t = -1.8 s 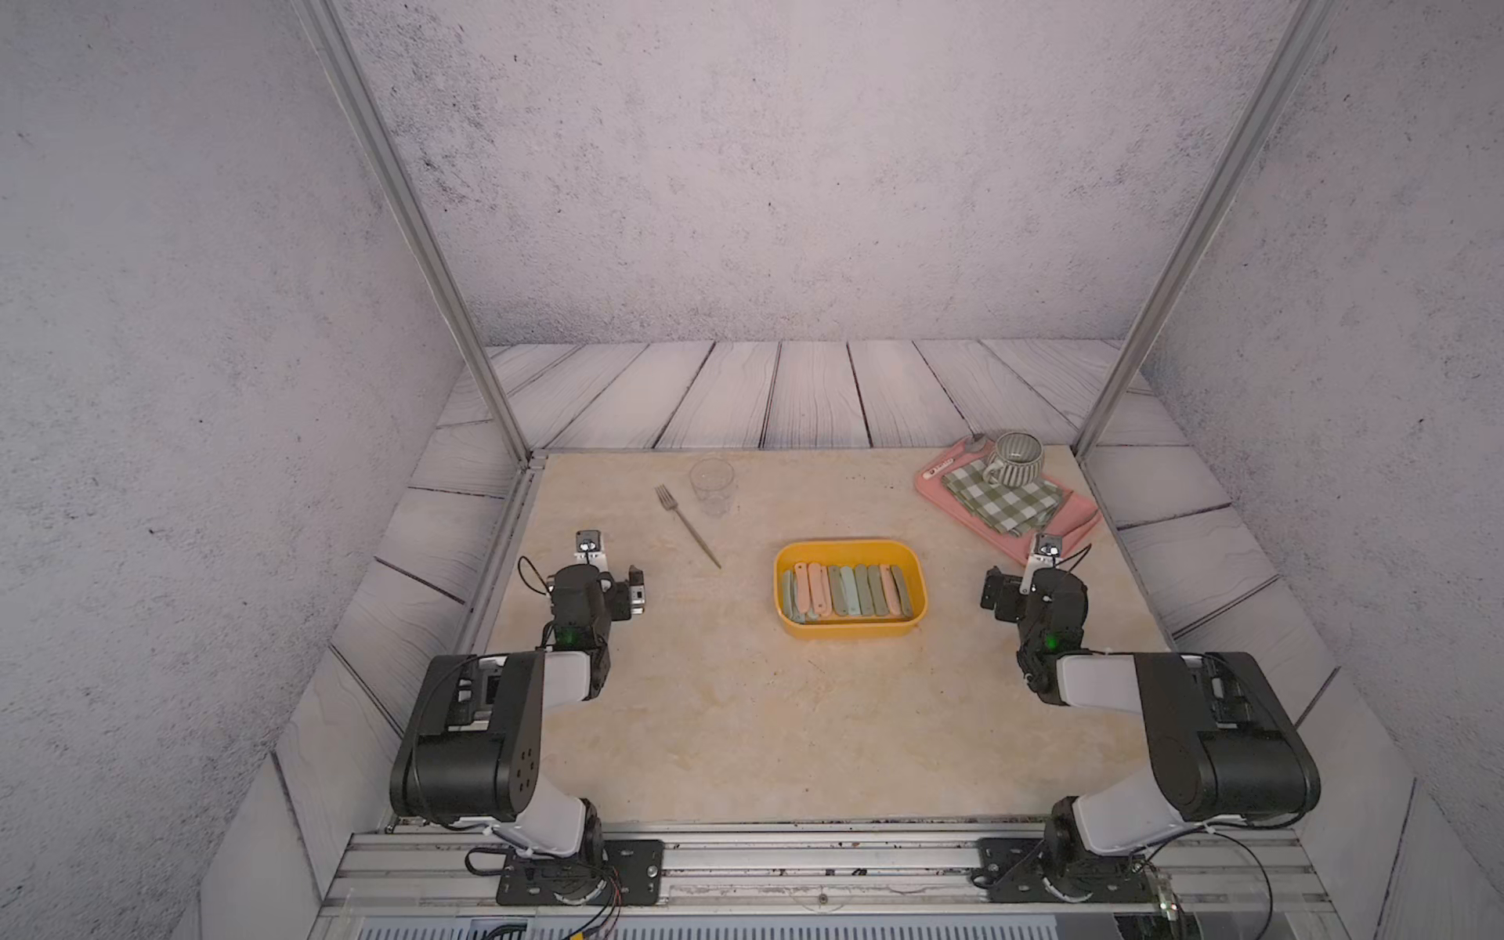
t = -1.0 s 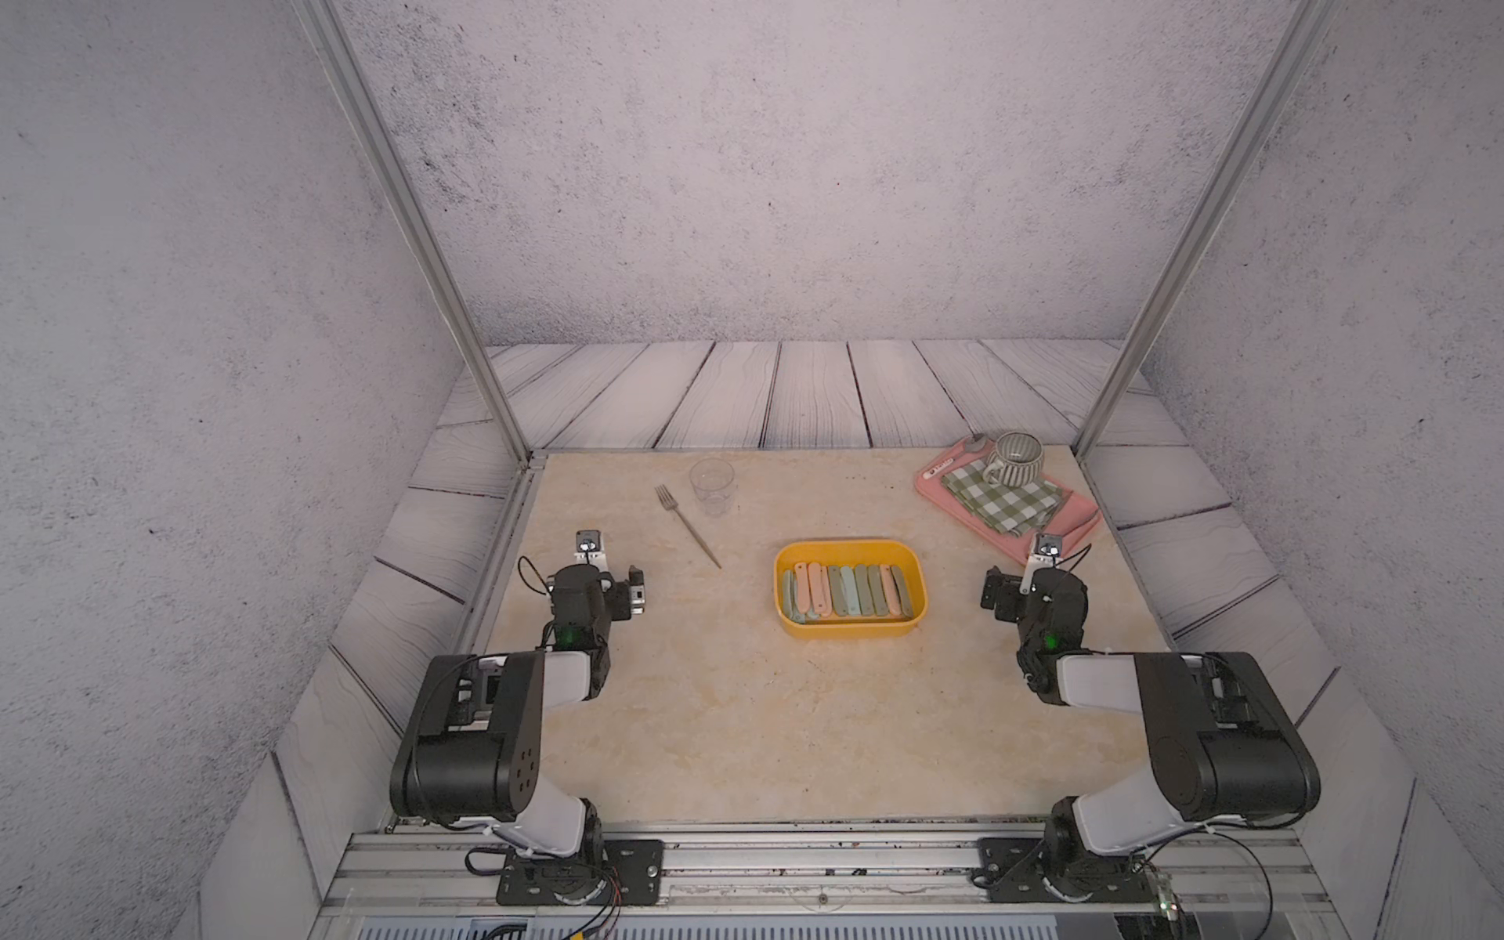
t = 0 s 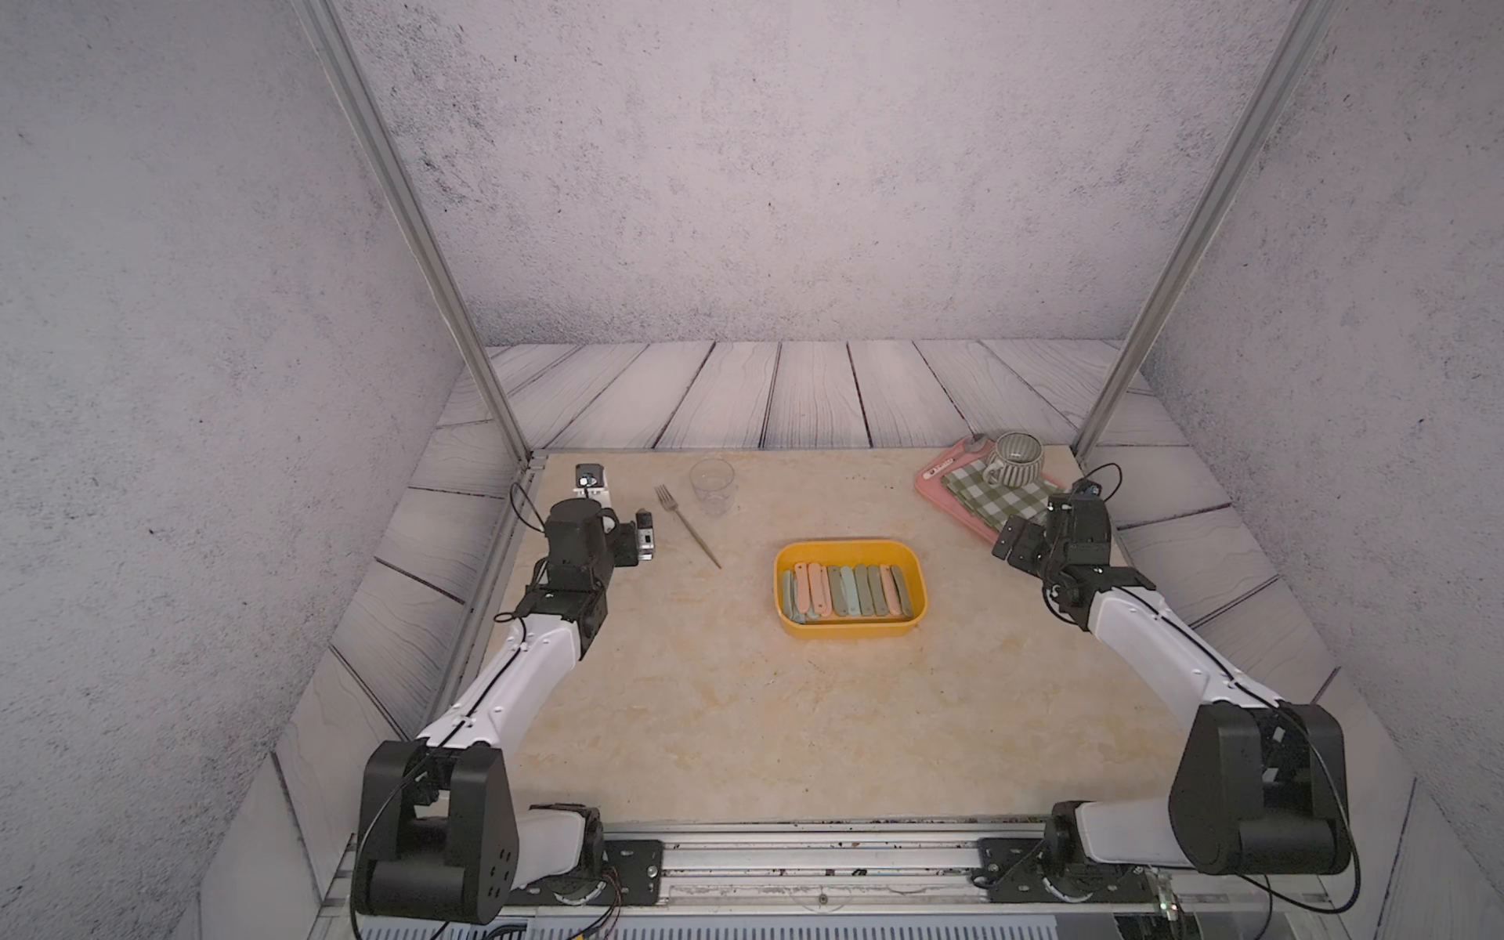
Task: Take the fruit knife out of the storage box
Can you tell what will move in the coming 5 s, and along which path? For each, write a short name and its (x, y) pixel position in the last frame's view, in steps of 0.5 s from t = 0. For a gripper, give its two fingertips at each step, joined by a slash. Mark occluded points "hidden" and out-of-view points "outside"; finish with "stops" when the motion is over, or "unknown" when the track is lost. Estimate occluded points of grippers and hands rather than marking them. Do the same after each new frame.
pink folding fruit knife: (804, 592) (804, 592) (804, 592) (804, 592) (804, 592) (802, 592) (801, 592) (800, 585) (800, 577) (794, 573) (773, 599)
robot's left gripper: (582, 516)/(644, 514) (682, 498)/(740, 505) (784, 519)/(820, 524) (786, 560)/(818, 562) (792, 577)/(815, 578) (792, 586)/(816, 588) (795, 591)/(824, 594) (809, 591)/(816, 592) (807, 590)/(814, 591) (815, 558)/(822, 558) (776, 605)/(783, 605)
robot's right gripper: (1008, 532)/(1066, 558) (970, 546)/(1025, 570) (935, 558)/(989, 578) (932, 565)/(989, 583) (929, 568)/(985, 586) (927, 568)/(982, 586) (926, 568)/(981, 586) (923, 568)/(978, 585) (922, 568)/(977, 585) (919, 568)/(973, 585) (901, 565)/(956, 579)

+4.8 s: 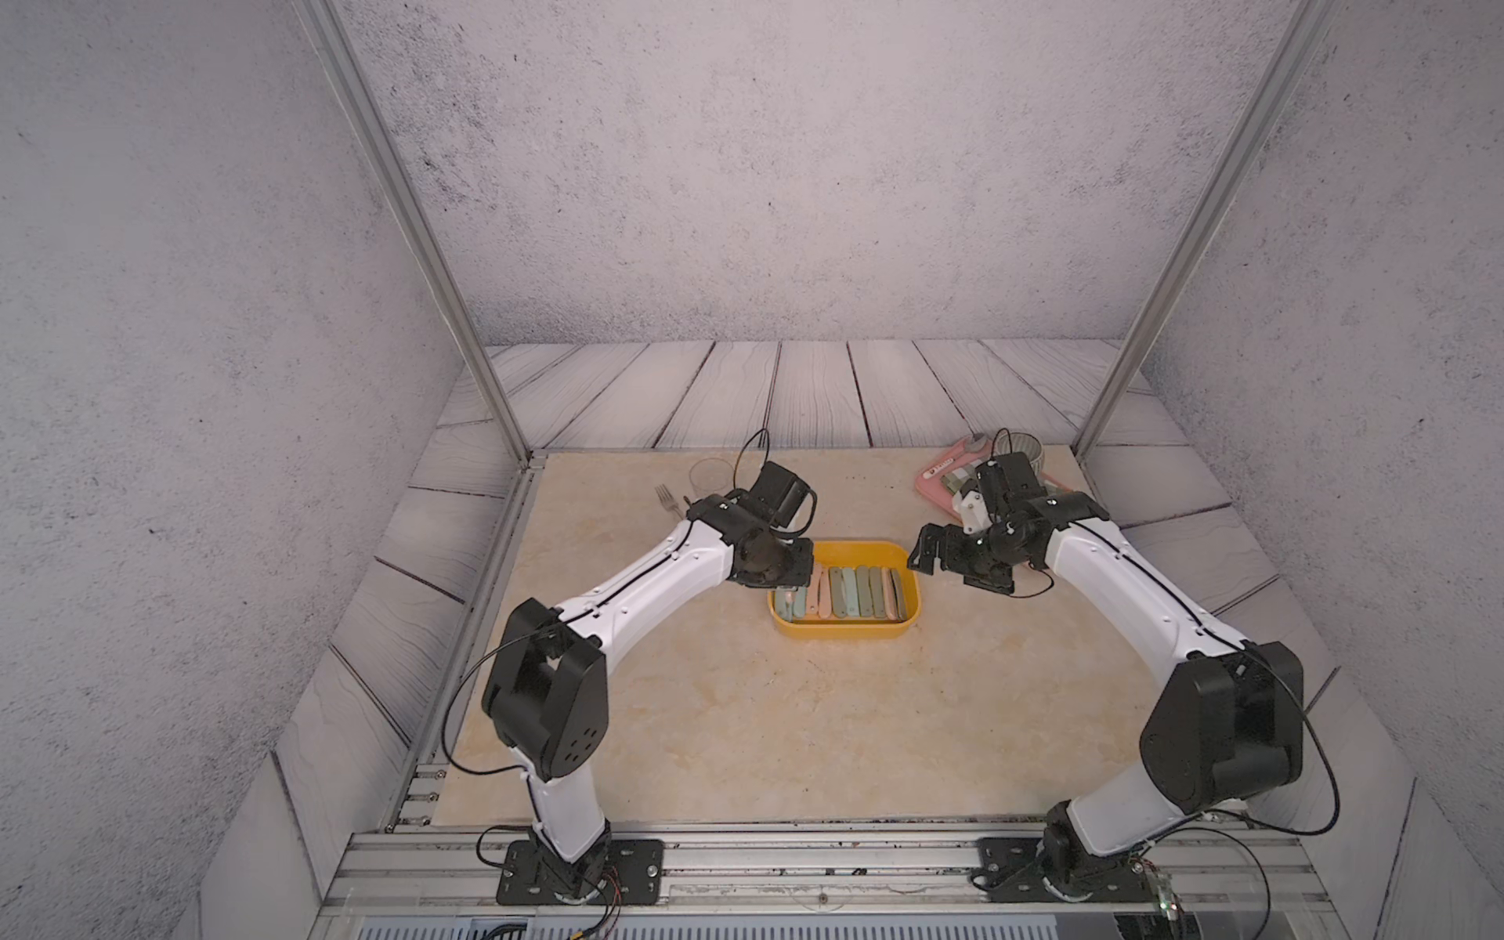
pink folding fruit knife: (775, 580) (768, 635) (763, 683) (767, 688) stops
robot's left gripper: (795, 579)/(802, 579) (755, 660)/(762, 659) (769, 690)/(776, 689) (773, 700)/(779, 699) (771, 701)/(789, 699) (750, 702)/(777, 699) (736, 639)/(775, 637) (721, 626)/(766, 625) stops
robot's right gripper: (908, 565)/(962, 581) (883, 574)/(938, 583) (869, 585)/(924, 592) (866, 590)/(920, 597) (864, 589)/(919, 595) (861, 590)/(916, 596) (845, 581)/(885, 584) (844, 592)/(869, 592) stops

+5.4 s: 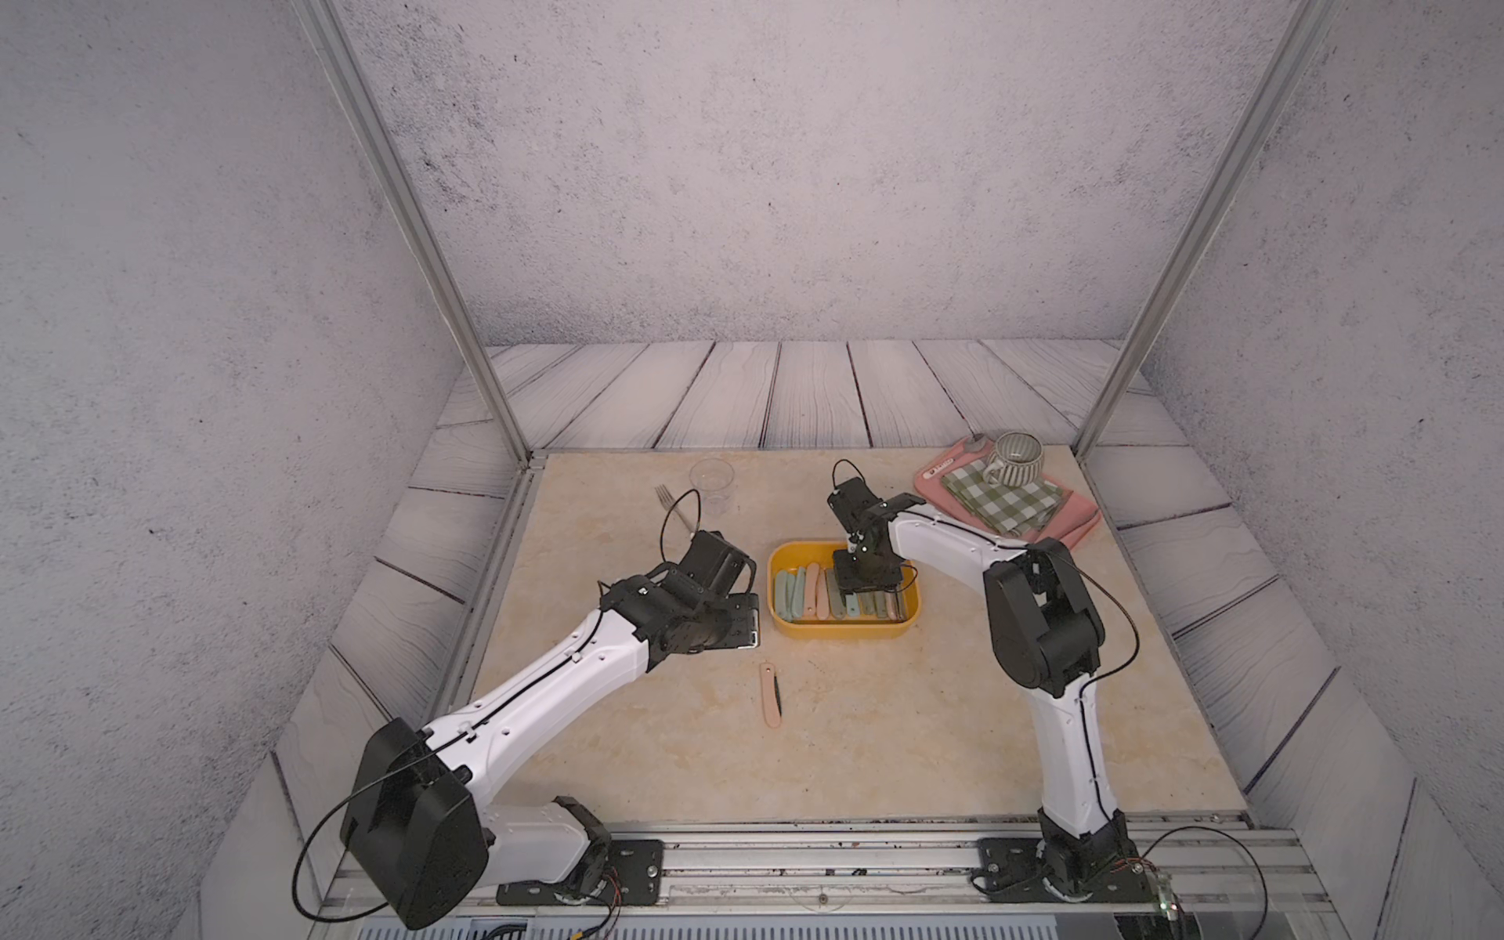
green folding fruit knife: (862, 592) (865, 590) (867, 590) (869, 590) (871, 587) (877, 574) (878, 607) (854, 666) (823, 683) (808, 684) (801, 689)
robot's right gripper: (844, 589)/(871, 586) (842, 591)/(873, 589) (850, 588)/(872, 587) (855, 591)/(871, 589) (860, 589)/(869, 588) (865, 563)/(871, 563) (869, 599)/(876, 599) (851, 679)/(858, 678) (817, 685)/(823, 685) (796, 691)/(803, 691) (794, 695)/(804, 694)

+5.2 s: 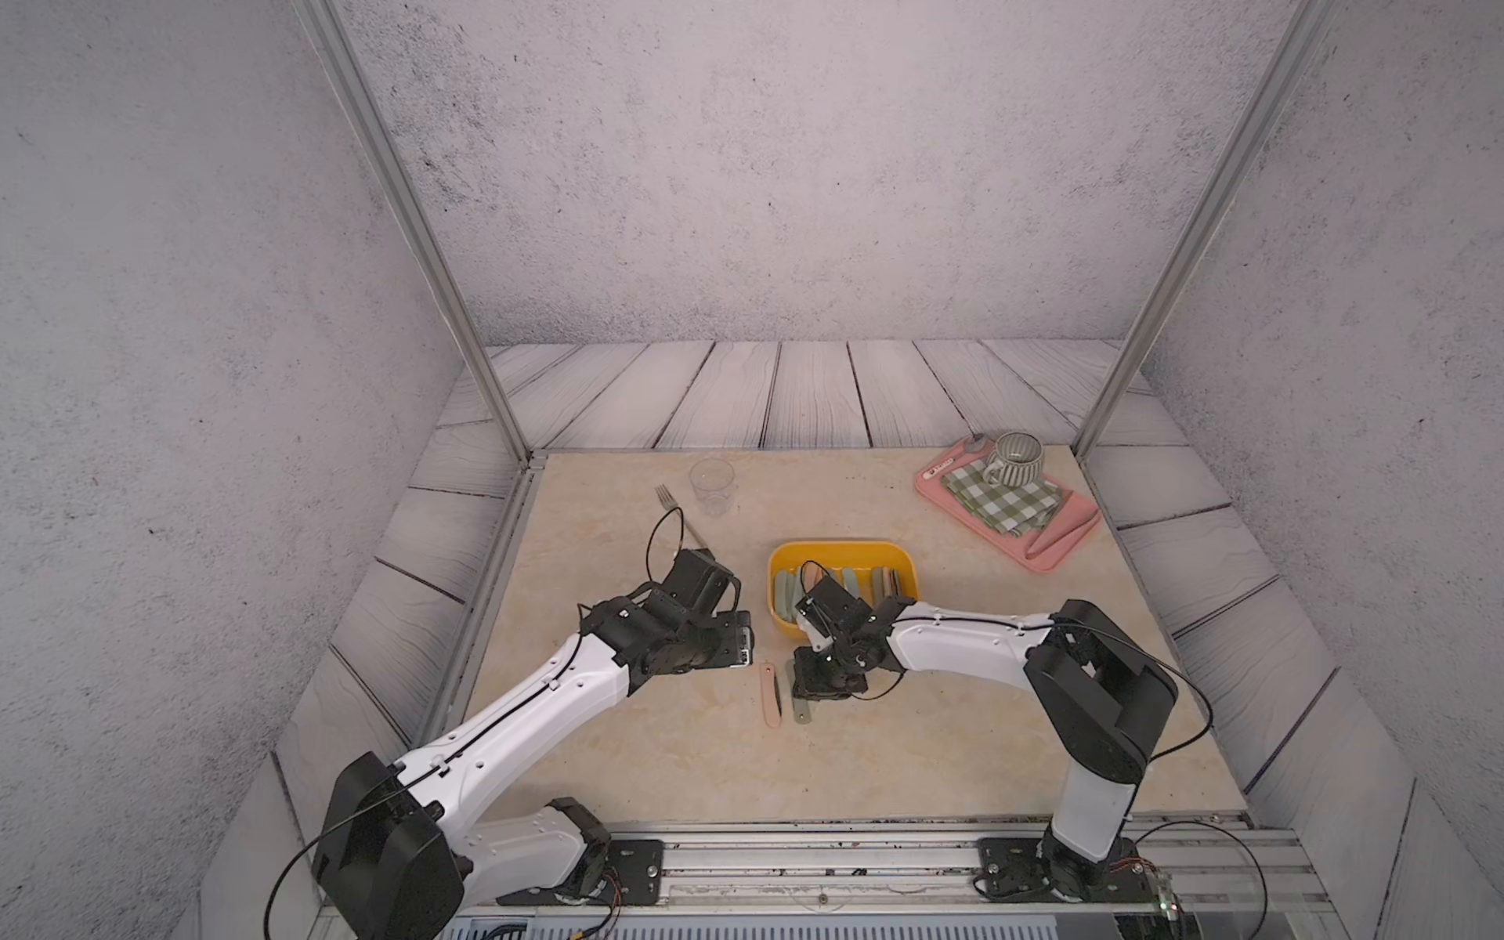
robot's left gripper: (705, 644)/(752, 640) (703, 645)/(750, 642) (711, 627)/(760, 624) (763, 583)/(801, 583) (801, 581)/(821, 583) stops
robot's right gripper: (793, 695)/(807, 695) (794, 697)/(810, 697) (799, 661)/(834, 655) (847, 599)/(907, 597) (859, 588)/(918, 588) (869, 594)/(928, 596) stops

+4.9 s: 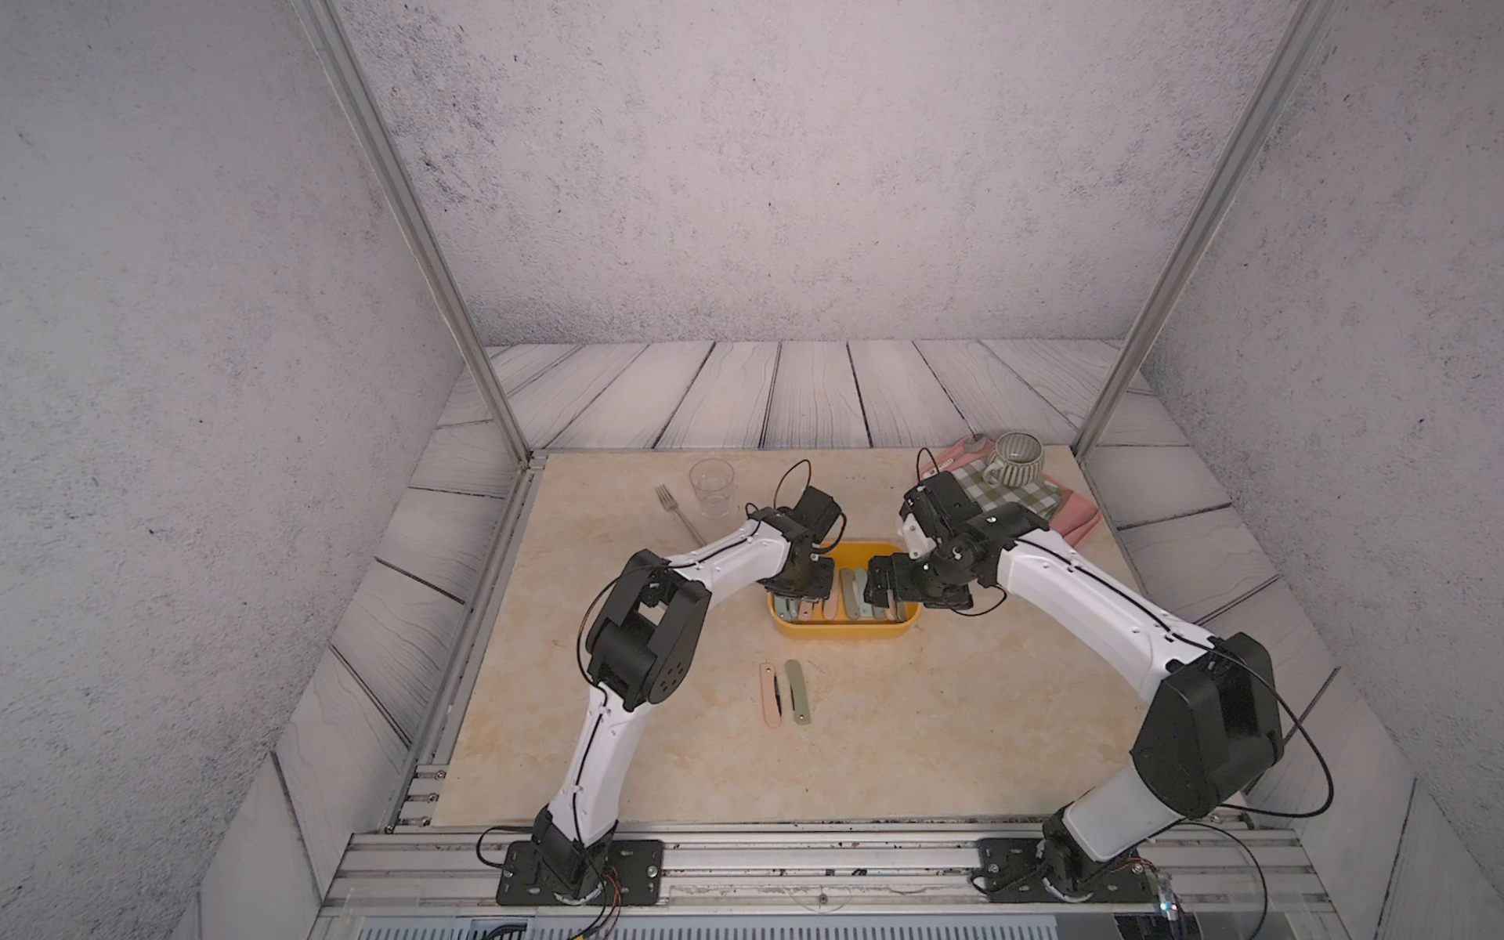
pink folding fruit knife: (808, 592) (805, 578) (794, 579) (756, 642) (741, 676) (743, 686) stops
robot's left gripper: (806, 593)/(817, 594) (811, 576)/(822, 577) (795, 565)/(807, 566) (745, 643)/(758, 643) (738, 679)/(750, 678) (737, 689)/(749, 689) (727, 691)/(754, 691) (735, 627)/(773, 626) (728, 611)/(771, 610) (708, 603)/(768, 604) (701, 600)/(766, 601)
robot's right gripper: (867, 597)/(925, 600) (867, 596)/(925, 598) (867, 589)/(924, 591) (861, 588)/(918, 590) (858, 589)/(914, 592) (856, 590)/(911, 593) (855, 592)/(910, 595) (860, 588)/(888, 590) (834, 580)/(859, 581) (818, 588)/(846, 589) (812, 588)/(839, 588)

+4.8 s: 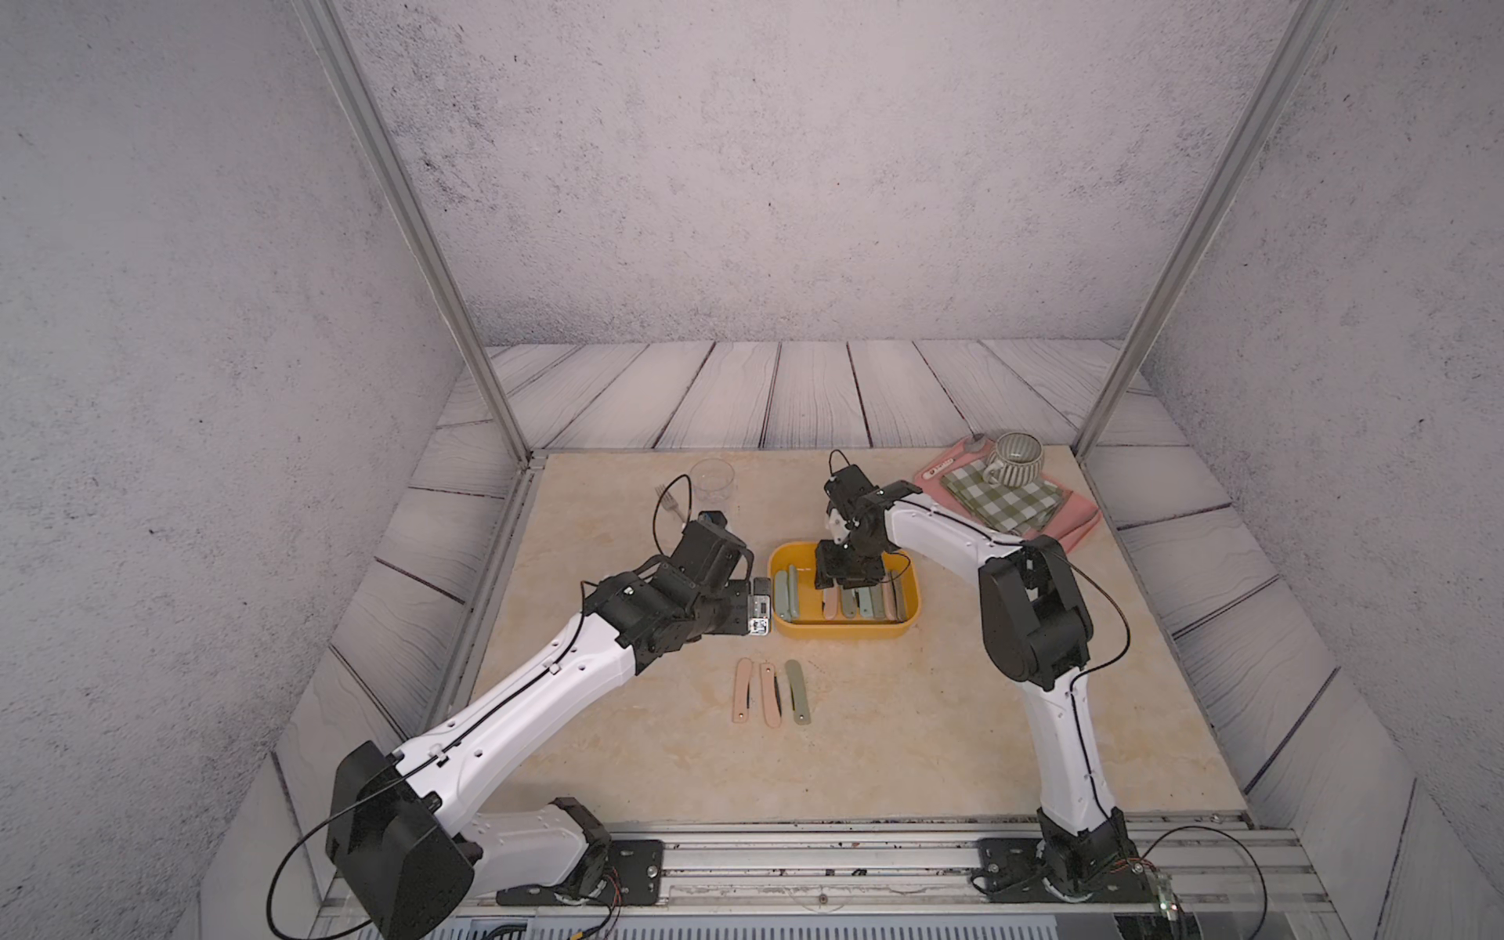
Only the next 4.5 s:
pink folding fruit knife: (830, 595) (830, 595) (830, 595) (830, 595) (832, 595) (832, 595) (837, 586) (843, 577) (849, 619) (841, 671)
robot's right gripper: (814, 586)/(842, 587) (812, 587)/(839, 587) (812, 588)/(838, 586) (814, 600)/(838, 597) (821, 599)/(834, 597) (821, 598)/(834, 596) (822, 590)/(835, 588) (834, 571)/(839, 570) (849, 612)/(855, 611) (836, 677)/(841, 676)

